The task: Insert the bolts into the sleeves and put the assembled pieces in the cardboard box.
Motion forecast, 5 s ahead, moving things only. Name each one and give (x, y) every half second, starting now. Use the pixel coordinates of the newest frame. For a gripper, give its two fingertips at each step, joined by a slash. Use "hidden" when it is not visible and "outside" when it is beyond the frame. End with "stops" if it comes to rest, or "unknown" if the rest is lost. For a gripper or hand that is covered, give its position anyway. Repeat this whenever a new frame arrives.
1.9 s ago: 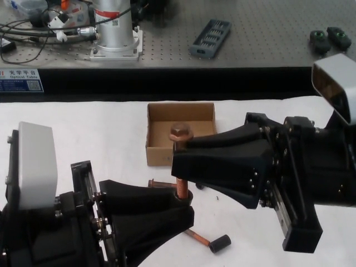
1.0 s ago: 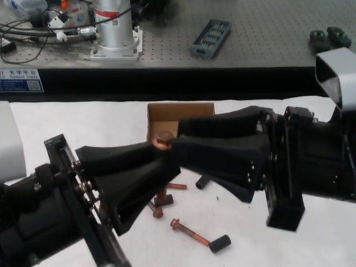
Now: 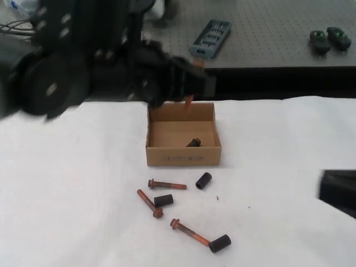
copper flange bolt: (193, 85) (189, 99) (185, 114) (183, 132) hidden (187, 142) (187, 142) (187, 142) hidden hidden hidden
black cylindrical sleeve: (194, 81) (190, 96) (187, 110) (184, 128) hidden (187, 140) (187, 140) (187, 140) hidden hidden hidden
robot's left gripper: (202, 48)/(201, 62) (206, 58)/(205, 68) (191, 90)/(190, 98) (190, 115)/(189, 123) (185, 121)/(184, 129) (191, 115)/(189, 126) (190, 67)/(188, 75) (160, 124)/(158, 132) (119, 166)/(117, 176) (89, 215)/(87, 226) (71, 214)/(69, 226)
robot's right gripper: (339, 187)/(340, 184) outside outside outside outside outside (322, 209)/(327, 203) (273, 152)/(285, 143) (242, 144)/(251, 137) (189, 159)/(195, 151) (168, 188)/(174, 178)

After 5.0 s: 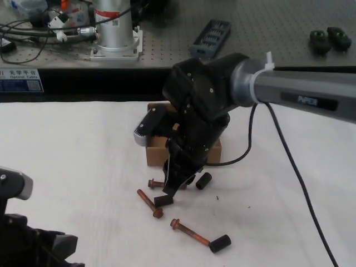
black cylindrical sleeve: (164, 200) (164, 200) (164, 200) hidden hidden (171, 196) (209, 184) (253, 190) (293, 212) (328, 231) (352, 228)
copper flange bolt: (151, 204) (151, 204) (151, 204) (148, 205) (147, 206) (143, 208) stops
robot's left gripper: (71, 214)/(69, 226) (63, 216)/(62, 229) (62, 221)/(61, 234) (62, 221)/(61, 234) (62, 221)/(61, 234) (77, 231)/(71, 240) (114, 197)/(106, 202) (141, 168)/(132, 167) (132, 192)/(125, 189) (160, 192)/(144, 184) (156, 201)/(140, 191)
robot's right gripper: (168, 188)/(174, 178) (167, 202)/(169, 188) (172, 210)/(173, 195) (159, 213)/(160, 198) (159, 209)/(160, 204) (159, 206)/(162, 201) (196, 178)/(200, 173) (268, 193)/(273, 186) (323, 225)/(327, 217) (326, 227)/(331, 220) outside

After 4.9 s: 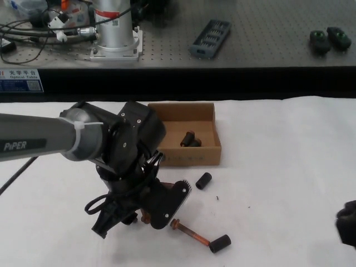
black cylindrical sleeve: (352, 228) hidden hidden hidden (296, 186) (248, 203) (215, 195) (213, 195) (216, 206) (220, 208) (224, 201)
copper flange bolt: (143, 208) (142, 210) (161, 191) (184, 132) (184, 107) (175, 114) (189, 125) (215, 143) (225, 153) (224, 155) (225, 158)
robot's left gripper: (156, 200)/(140, 191) (152, 206)/(145, 201) (163, 186)/(159, 185) (194, 111)/(190, 114) (194, 69)/(191, 75) (177, 81)/(176, 89) (185, 86)/(185, 95) (234, 119)/(233, 128) (231, 121)/(230, 130) (231, 120)/(230, 130) (232, 125)/(231, 134)
robot's right gripper: outside outside outside outside (318, 186)/(323, 179) (247, 203)/(250, 197) (199, 180)/(203, 174) (213, 206)/(216, 200) (213, 206)/(215, 199) (218, 211)/(220, 205) (224, 193)/(226, 186)

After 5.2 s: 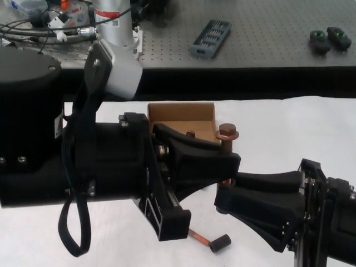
black cylindrical sleeve: (225, 196) (229, 186) (231, 166) (226, 130) (221, 95) (192, 93) (186, 104) (196, 115) (203, 131) (201, 136) (201, 136)
copper flange bolt: (226, 160) (228, 190) (231, 169) (227, 135) (222, 101) (193, 98) (186, 108) (197, 118) (204, 135) (202, 139) (202, 139)
robot's left gripper: (233, 126)/(231, 135) (238, 129)/(233, 158) (218, 110)/(214, 143) (193, 108)/(189, 140) (135, 170)/(130, 189) (110, 194)/(104, 210) (103, 201)/(96, 216) (103, 201)/(96, 216) (103, 201)/(96, 216) (103, 201)/(96, 216) (111, 186)/(105, 201)
robot's right gripper: (224, 192)/(227, 185) (227, 183)/(229, 177) (231, 161)/(234, 156) (255, 93)/(259, 91) (226, 88)/(232, 88) (185, 93)/(190, 93) (182, 101)/(186, 101) (194, 115)/(198, 115) (198, 122)/(208, 123) (203, 121)/(213, 121) (231, 111)/(241, 107)

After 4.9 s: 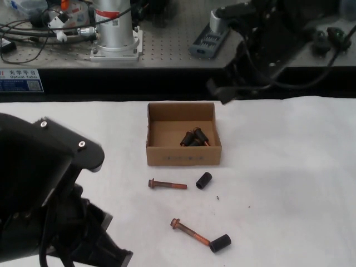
copper flange bolt: (190, 232) (190, 232) (190, 232) (190, 232) (190, 232) (190, 232) (190, 232) (190, 232) (190, 231) (194, 227) (199, 203)
black cylindrical sleeve: (220, 244) (220, 244) (220, 244) (220, 244) (220, 244) (220, 244) (220, 244) (220, 244) (220, 244) (226, 249) (239, 259)
robot's left gripper: (109, 189)/(103, 204) (116, 186)/(110, 201) (116, 186)/(110, 201) (114, 193)/(107, 208) (113, 193)/(107, 208) (113, 193)/(107, 208) (113, 193)/(107, 208) (113, 193)/(107, 208) (113, 193)/(107, 208) (109, 202)/(102, 217) (125, 203)/(116, 217)
robot's right gripper: (226, 103)/(237, 99) (244, 154)/(253, 148) (252, 232)/(254, 216) (225, 245)/(222, 228) (216, 249)/(212, 228) (233, 248)/(228, 227) (211, 230)/(212, 213) (183, 228)/(188, 214) (176, 232)/(181, 218) (180, 230)/(183, 224) (188, 165)/(191, 159)

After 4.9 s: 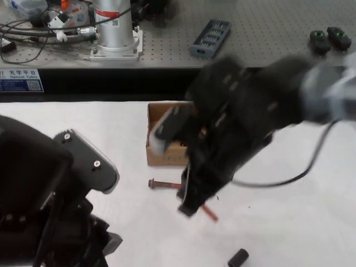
copper flange bolt: (199, 203) hidden (351, 211) hidden hidden hidden hidden hidden (293, 111) (260, 110) (228, 109)
black cylindrical sleeve: (238, 259) (240, 260) (240, 260) (240, 260) hidden hidden hidden hidden (225, 189) stops
robot's left gripper: (121, 210)/(112, 224) (178, 179)/(168, 192) (231, 201)/(221, 212) (270, 217)/(261, 227) (261, 243)/(252, 252) (263, 243)/(256, 251) (276, 178)/(270, 188) (282, 136)/(276, 148) (224, 158)/(224, 173) (218, 173)/(218, 188) (219, 154)/(220, 169)
robot's right gripper: (184, 186)/(188, 180) (264, 168)/(269, 161) outside outside outside outside outside outside (288, 80)/(294, 76) (222, 72)/(226, 69) (204, 102)/(209, 98)

